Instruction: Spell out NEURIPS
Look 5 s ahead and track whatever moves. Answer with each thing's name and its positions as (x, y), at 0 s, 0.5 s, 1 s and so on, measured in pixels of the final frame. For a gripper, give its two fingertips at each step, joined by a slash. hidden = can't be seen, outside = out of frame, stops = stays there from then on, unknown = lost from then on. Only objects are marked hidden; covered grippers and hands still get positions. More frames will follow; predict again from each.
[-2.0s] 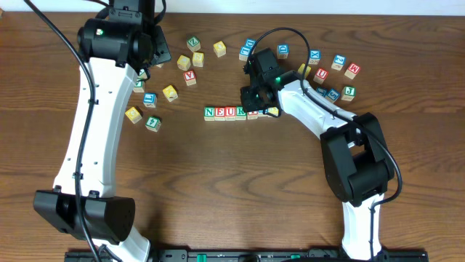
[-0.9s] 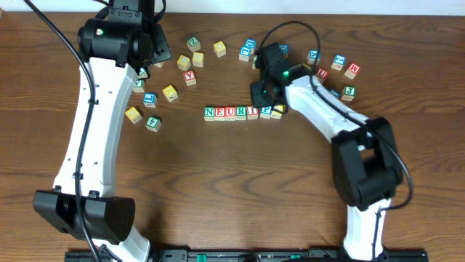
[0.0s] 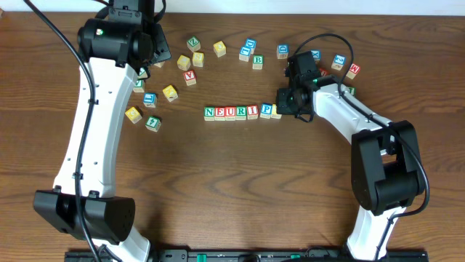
blue P block: (266, 111) (261, 112) (257, 112) (256, 113) (256, 113) (256, 113) (256, 113) (256, 113) (259, 113) (264, 113) (265, 114)
yellow S block: (277, 111) (272, 111) (267, 112) (266, 113) (266, 113) (266, 113) (266, 113) (266, 113) (270, 113) (274, 113) (275, 113)
left gripper: (152, 64)/(155, 64) (152, 64)/(155, 64) (152, 65)/(155, 65) (153, 76)/(157, 76) (159, 94)/(163, 94) (170, 105)/(173, 105) (182, 109)/(185, 109) (191, 112)/(194, 112) (198, 114)/(201, 114) (202, 115)/(205, 115) (187, 109)/(190, 109)

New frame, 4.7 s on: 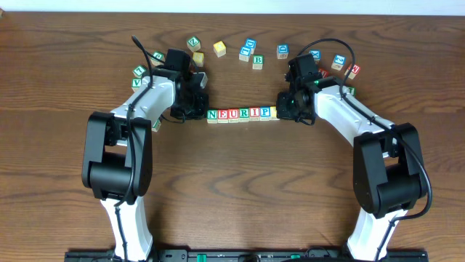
left gripper: (203, 115)/(206, 115) (176, 104)/(179, 104) (142, 91)/(153, 91) (109, 91)/(148, 87) (104, 92)/(147, 87) stops
right gripper: (280, 114)/(283, 114) (296, 110)/(300, 110) (310, 107)/(319, 107) (318, 112)/(352, 112) (330, 119)/(372, 119) (338, 113)/(382, 111) (340, 122)/(385, 118) (330, 151)/(373, 144) stops

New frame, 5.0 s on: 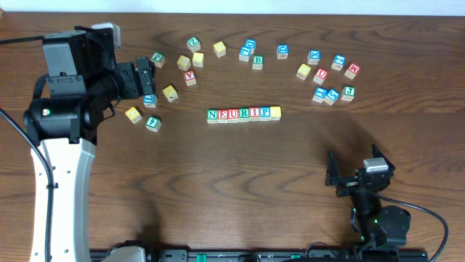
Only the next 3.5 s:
left gripper: (104, 92)/(147, 88) (106, 119)/(151, 116) (110, 141)/(154, 140) (113, 149)/(155, 150) stops

